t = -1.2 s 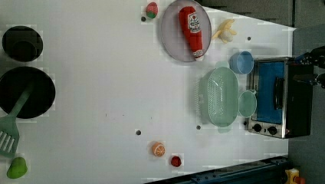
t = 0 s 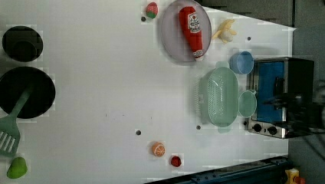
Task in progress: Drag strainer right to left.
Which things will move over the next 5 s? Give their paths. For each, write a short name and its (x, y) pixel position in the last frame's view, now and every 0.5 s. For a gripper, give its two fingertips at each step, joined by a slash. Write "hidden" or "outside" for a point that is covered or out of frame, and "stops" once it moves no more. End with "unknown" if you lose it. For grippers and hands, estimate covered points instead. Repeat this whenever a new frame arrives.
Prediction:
green oval strainer: (219, 97) (219, 97) (218, 97) (214, 97) (209, 97) (201, 97) (187, 96) (174, 95) (159, 91) (144, 95) (135, 96)
black robot gripper: (263, 103)/(273, 124) (232, 98)/(241, 119) (222, 84)/(225, 105) (212, 87)/(213, 108) (202, 90)/(202, 110) (191, 92)/(189, 112) (175, 91)/(173, 112) (159, 90)/(157, 113) (143, 83)/(140, 111) (126, 88)/(126, 116) (116, 89)/(115, 117)

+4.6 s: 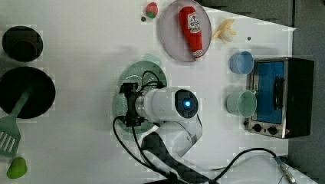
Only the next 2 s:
green oval strainer: (140, 97) (134, 96) (131, 96) stops
black robot gripper: (121, 90)/(122, 118) (114, 88)/(113, 116) (122, 89)/(128, 116) (190, 70)/(201, 97) (317, 67)/(317, 95)

